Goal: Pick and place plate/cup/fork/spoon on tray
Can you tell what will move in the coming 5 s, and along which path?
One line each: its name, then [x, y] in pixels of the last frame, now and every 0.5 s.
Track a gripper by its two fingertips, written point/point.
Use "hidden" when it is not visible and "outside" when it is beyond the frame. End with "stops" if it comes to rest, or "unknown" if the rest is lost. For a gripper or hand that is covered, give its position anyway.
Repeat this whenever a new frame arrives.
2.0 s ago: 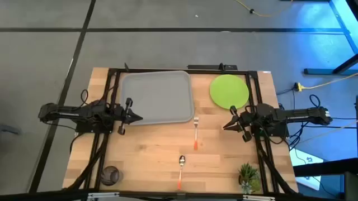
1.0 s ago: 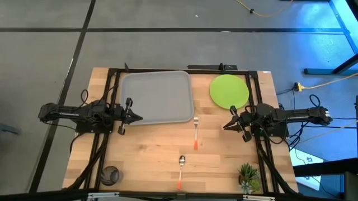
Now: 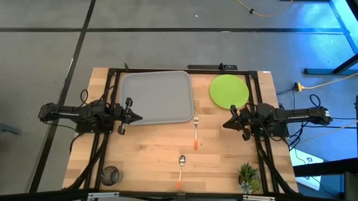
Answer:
green plate: [229, 92] [229, 92] [229, 92] [229, 92] [229, 92] [230, 91] [230, 90] [231, 90] [227, 90] [213, 89] [188, 88]
robot's right gripper: [223, 126]/[222, 125] [226, 112]/[226, 112] [221, 106]/[222, 105] [217, 104]/[219, 101] [215, 105]/[217, 102] [215, 104]/[217, 101] [218, 103]/[220, 100] [220, 99]/[220, 99] [218, 101]/[218, 101] [208, 100]/[208, 100] [187, 103]/[187, 103]

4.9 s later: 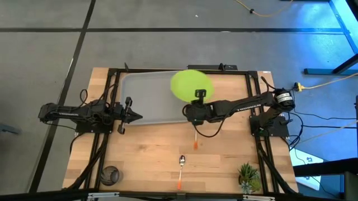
green plate: [192, 86] [171, 95] [158, 103] [159, 100] [160, 97] stops
robot's left gripper: [142, 117]/[142, 117] [141, 116]/[141, 116] [141, 116]/[141, 116] [141, 116]/[141, 116] [141, 116]/[141, 116] [141, 116]/[141, 116] [137, 124]/[137, 124] [124, 135]/[124, 135] [137, 125]/[137, 125] [127, 113]/[127, 113] [123, 127]/[123, 127]
robot's right gripper: [191, 102]/[191, 102] [176, 110]/[176, 110] [165, 117]/[165, 117] [165, 113]/[165, 112] [164, 115]/[164, 113] [165, 113]/[164, 111] [164, 118]/[164, 116] [173, 118]/[172, 116] [179, 127]/[178, 125] [185, 129]/[184, 127] [189, 130]/[189, 127]

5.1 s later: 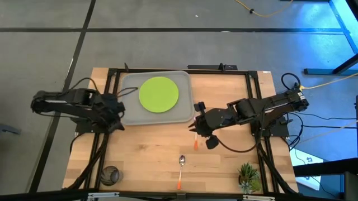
robot's left gripper: [125, 130]/[125, 130] [129, 143]/[129, 143] [133, 145]/[133, 145] [136, 141]/[136, 141] [136, 140]/[136, 142] [124, 155]/[123, 156] [112, 161]/[111, 163] [110, 159]/[109, 162] [111, 163]/[110, 165] [114, 164]/[113, 167] [113, 165]/[112, 168]
robot's right gripper: [190, 130]/[189, 128] [190, 131]/[189, 128] [191, 131]/[190, 128] [190, 128]/[189, 125] [187, 123]/[187, 120] [184, 122]/[183, 119] stops

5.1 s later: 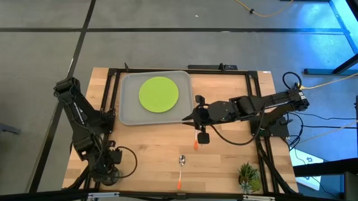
dark translucent cup: [112, 176] [116, 173] [121, 171] [131, 143] [139, 117] [139, 99] [136, 83] [133, 82] [131, 81] [130, 80] [131, 83]
robot's left gripper: [113, 165]/[112, 168] [114, 165]/[113, 168] [122, 163]/[122, 163] [133, 134]/[133, 134] [135, 108]/[135, 109] [134, 94]/[134, 94] [130, 78]/[131, 78] [128, 81]/[128, 81] [124, 79]/[125, 79] [124, 78]/[124, 78] [125, 83]/[125, 83]
robot's right gripper: [183, 124]/[182, 121] [183, 124]/[182, 120] [189, 118]/[188, 115] [198, 112]/[198, 108] [201, 111]/[200, 107] [207, 103]/[207, 100] [208, 99]/[208, 96] [208, 100]/[208, 96] [208, 97]/[209, 94] stops

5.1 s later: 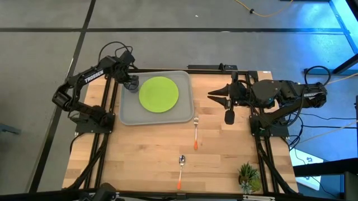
robot's left gripper: [125, 83]/[125, 83] [124, 83]/[126, 83] [123, 80]/[124, 81] [128, 87]/[129, 87] [130, 92]/[132, 93] [132, 95]/[133, 96] stops
robot's right gripper: [208, 97]/[208, 93] [208, 97]/[208, 93] [208, 96]/[208, 93] [209, 94]/[210, 92] [206, 104]/[206, 104] [199, 106]/[199, 105] [194, 120]/[195, 120] [194, 123]/[194, 123] [199, 128]/[200, 128] [197, 127]/[197, 127] [196, 127]/[198, 126]

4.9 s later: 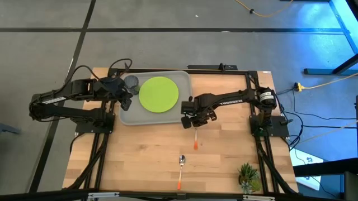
orange-handled fork: [196, 133] [196, 133] [196, 133] [196, 133] [196, 133] [196, 132] [198, 132] [195, 124] [190, 112] [185, 101] [187, 100]
robot's left gripper: [132, 95]/[133, 96] [133, 103]/[134, 104] stops
robot's right gripper: [196, 127]/[198, 126] [196, 125]/[198, 124] [194, 129]/[196, 128] [194, 128]/[196, 127] [195, 129]/[197, 129] [195, 129]/[196, 129] [196, 128]/[197, 128] [196, 129]/[196, 129] [188, 113]/[189, 113] [184, 99]/[184, 99] [185, 96]/[185, 96]

